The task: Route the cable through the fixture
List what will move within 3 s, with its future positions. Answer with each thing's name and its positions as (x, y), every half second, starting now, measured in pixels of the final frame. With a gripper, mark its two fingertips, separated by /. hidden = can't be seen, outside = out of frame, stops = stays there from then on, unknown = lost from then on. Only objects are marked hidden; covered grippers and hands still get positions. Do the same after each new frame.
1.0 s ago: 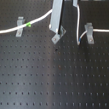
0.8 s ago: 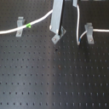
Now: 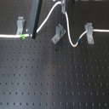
white cable: (57, 27) (56, 29) (55, 29) (55, 30) (55, 31) stops
robot gripper: (64, 13)/(67, 12) (61, 18)/(64, 16) (58, 20)/(61, 19) (57, 23)/(60, 21) (57, 24)/(59, 23) (56, 25)/(59, 23) (56, 25)/(58, 24)

